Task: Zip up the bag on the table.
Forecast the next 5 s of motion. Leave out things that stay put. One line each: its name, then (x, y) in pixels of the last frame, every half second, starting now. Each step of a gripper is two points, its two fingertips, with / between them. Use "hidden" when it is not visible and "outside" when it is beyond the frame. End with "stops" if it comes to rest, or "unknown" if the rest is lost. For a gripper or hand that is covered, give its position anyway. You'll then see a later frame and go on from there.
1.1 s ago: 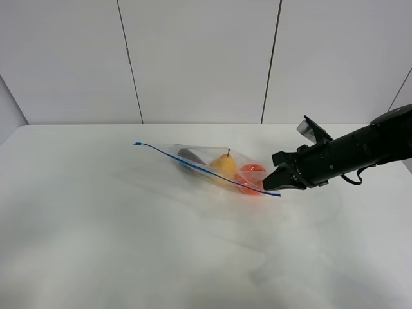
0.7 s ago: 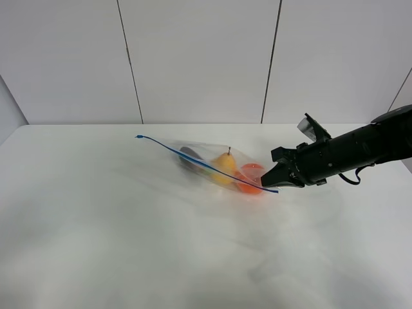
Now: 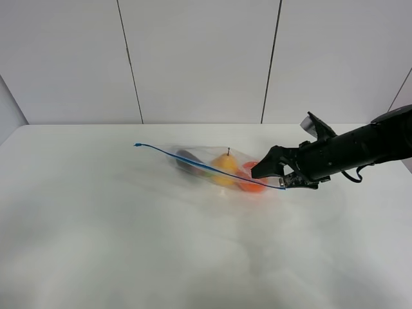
clear zip bag with blue zipper: (214, 166) (217, 170) (224, 184) (227, 194) (232, 211) stops
purple eggplant: (194, 164) (192, 166) (191, 183) (197, 190) (200, 196) stops
yellow pear: (224, 169) (223, 170) (223, 171) (222, 174) (226, 179) stops
orange fruit: (252, 176) (253, 176) (252, 167) (251, 166) (254, 171) stops
black robot gripper: (253, 175)/(282, 184) (265, 178)/(296, 181) (280, 176)/(297, 180) (290, 176)/(304, 179) (306, 184)/(317, 185) (323, 188)/(332, 185) (338, 190)/(349, 186) (344, 169)/(359, 165) (360, 122)/(386, 123) outside outside

